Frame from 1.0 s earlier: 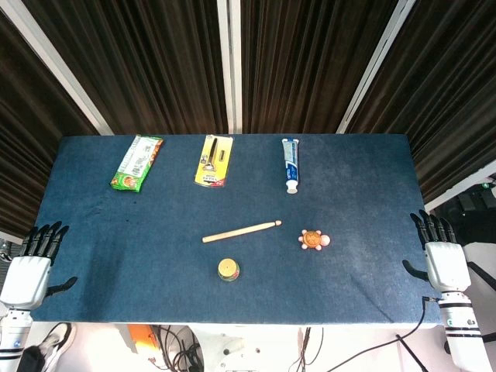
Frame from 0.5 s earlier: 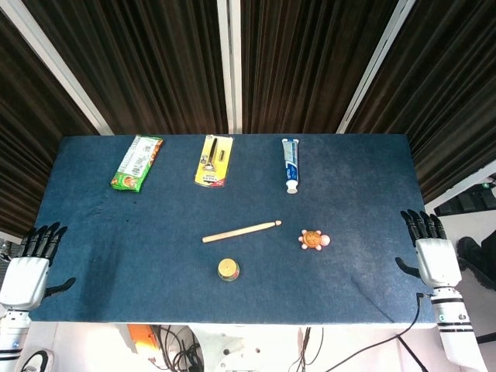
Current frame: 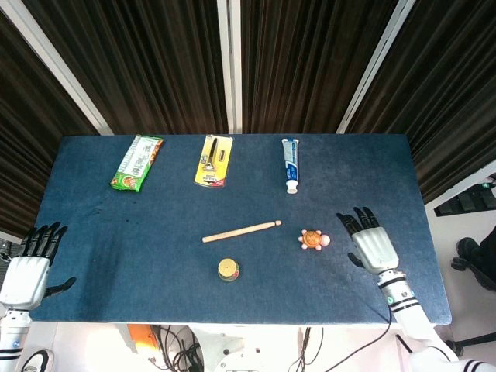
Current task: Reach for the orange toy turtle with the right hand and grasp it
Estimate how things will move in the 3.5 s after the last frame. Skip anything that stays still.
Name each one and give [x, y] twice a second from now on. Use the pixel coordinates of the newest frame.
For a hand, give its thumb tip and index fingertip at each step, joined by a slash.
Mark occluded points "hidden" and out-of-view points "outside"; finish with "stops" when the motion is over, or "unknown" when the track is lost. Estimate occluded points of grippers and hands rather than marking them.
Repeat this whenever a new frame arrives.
orange toy turtle: [313, 239] [313, 239] [312, 240] [314, 241] [319, 239] [319, 237] [317, 239] [325, 239]
right robot hand: [349, 253]/[338, 214] [322, 248]/[310, 222] [318, 247]/[309, 229] [319, 247]/[311, 229] [324, 247]/[316, 226] [322, 247]/[313, 226] [320, 245]/[313, 228] [331, 247]/[321, 221]

